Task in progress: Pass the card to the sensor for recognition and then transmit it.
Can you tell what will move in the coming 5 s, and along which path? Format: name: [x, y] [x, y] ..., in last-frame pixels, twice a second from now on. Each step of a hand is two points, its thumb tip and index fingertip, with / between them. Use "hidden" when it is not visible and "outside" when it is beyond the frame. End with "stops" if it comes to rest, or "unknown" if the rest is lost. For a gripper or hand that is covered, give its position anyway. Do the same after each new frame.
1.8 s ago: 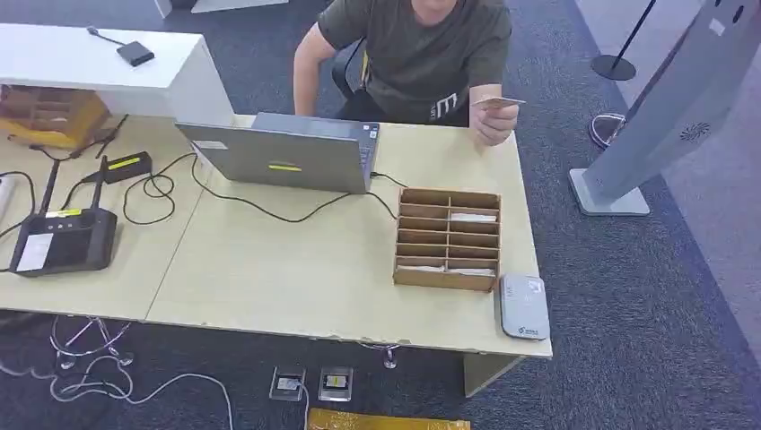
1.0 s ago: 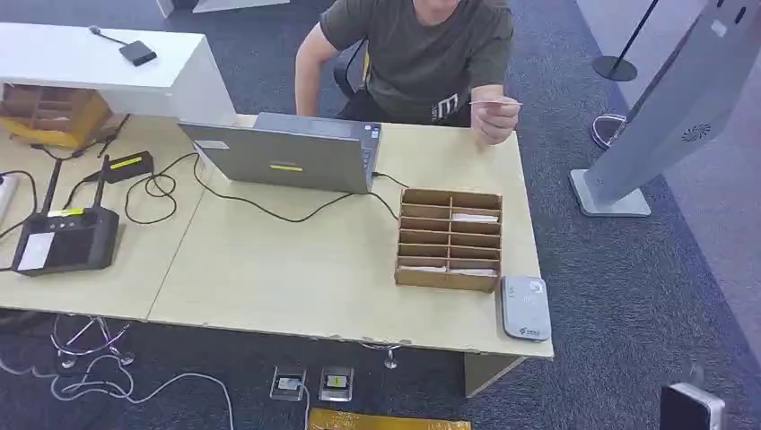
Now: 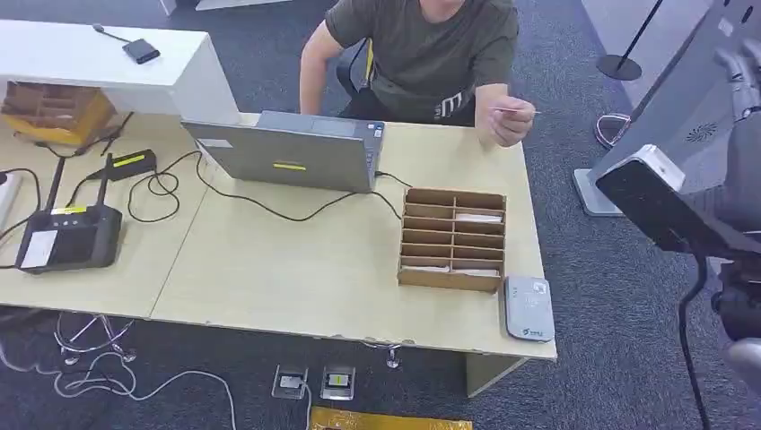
tan printed card: [517, 112] [542, 139] [558, 201] [579, 241] [591, 251] [575, 269] [554, 283] [534, 289] [528, 293] [531, 285] [546, 239]
right robot hand: [680, 178]/[721, 51] [609, 196]/[629, 100] [578, 235]/[602, 151] [575, 256]/[589, 203] [593, 258]/[591, 240] [580, 272]/[580, 254] [559, 283]/[555, 269] [540, 292]/[533, 280] [535, 298]/[528, 285] [537, 289]/[530, 277] [554, 239]/[553, 223]
human hand on the right: [503, 107]/[529, 112] [523, 132]/[547, 139] [551, 190]/[569, 194] [577, 230]/[589, 230] [553, 210]/[561, 211] [462, 142]/[464, 149] [406, 102]/[405, 112] stops

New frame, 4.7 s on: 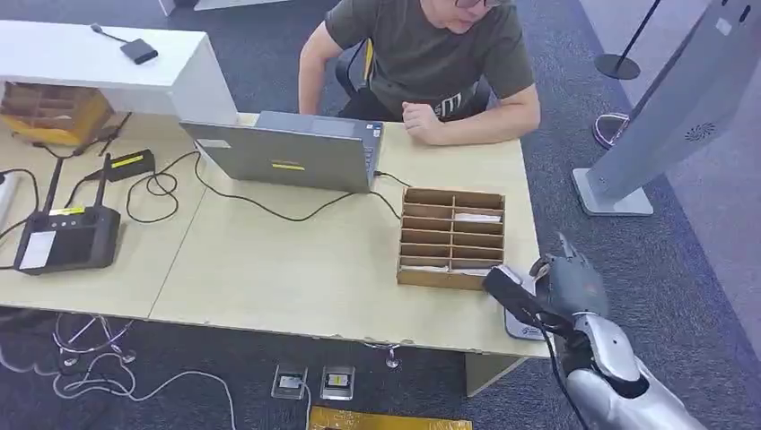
tan printed card: [534, 278] [554, 213] [524, 194] [512, 201] [499, 208] [458, 139] [422, 150] stops
right robot hand: [540, 282]/[533, 270] [564, 211]/[567, 191] [534, 196]/[523, 179] [520, 204]/[511, 186] [505, 211]/[499, 194] [490, 228]/[514, 165] [496, 247]/[536, 179] [495, 280]/[529, 207] [488, 290]/[511, 219] [483, 299]/[498, 230] [476, 301]/[489, 234]
human hand on the right: [404, 105]/[403, 114] [405, 105]/[404, 115] [433, 105]/[427, 110] [457, 144]/[462, 154] [482, 184]/[497, 197] [459, 131]/[458, 143] [416, 147]/[420, 157] stops

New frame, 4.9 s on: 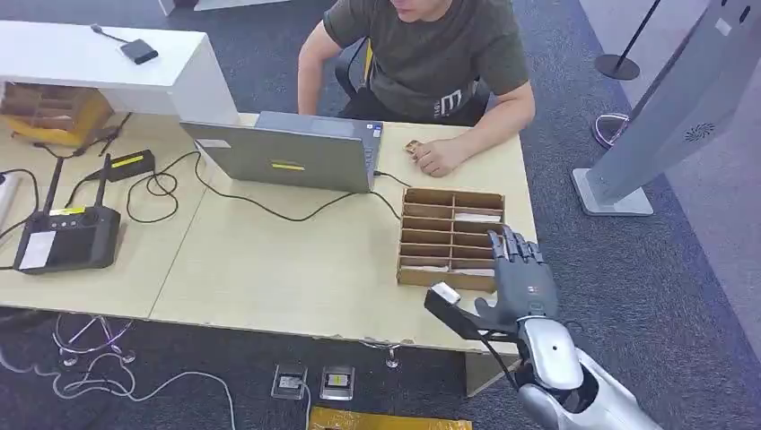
white card: [474, 273] [474, 273] [474, 273] [474, 273] [476, 280] hidden hidden hidden hidden [473, 140] [447, 149]
right robot hand: [478, 301]/[492, 233] [469, 303]/[481, 237] [473, 305]/[484, 240] [469, 286]/[471, 261] [468, 283]/[467, 267] [473, 259]/[470, 243] [479, 227]/[474, 212] [485, 195]/[478, 181] [487, 196]/[494, 161] [487, 206]/[513, 144] [577, 200]/[643, 145]
human hand on the right: [416, 148]/[417, 159] [416, 148]/[417, 159] [416, 148]/[417, 159] [416, 148]/[417, 159] [416, 148]/[417, 159] [429, 145]/[433, 158] [445, 140]/[453, 156] [462, 135]/[473, 155] [463, 135]/[471, 151] [461, 135]/[463, 147] [438, 145]/[438, 155]

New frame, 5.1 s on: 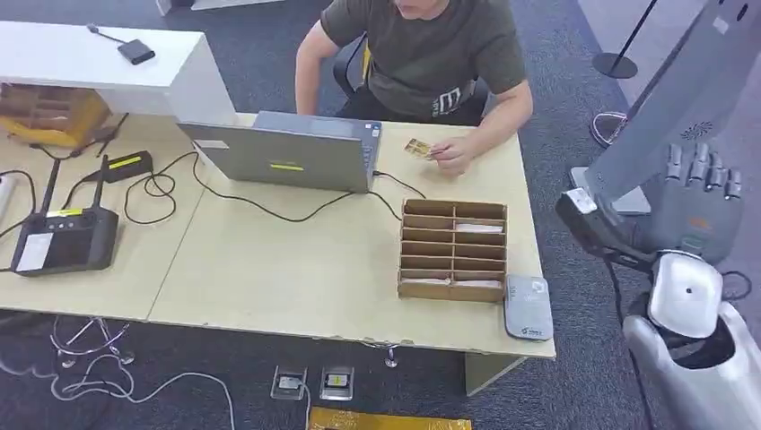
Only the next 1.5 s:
robot's right hand: [675, 183] outside outside outside

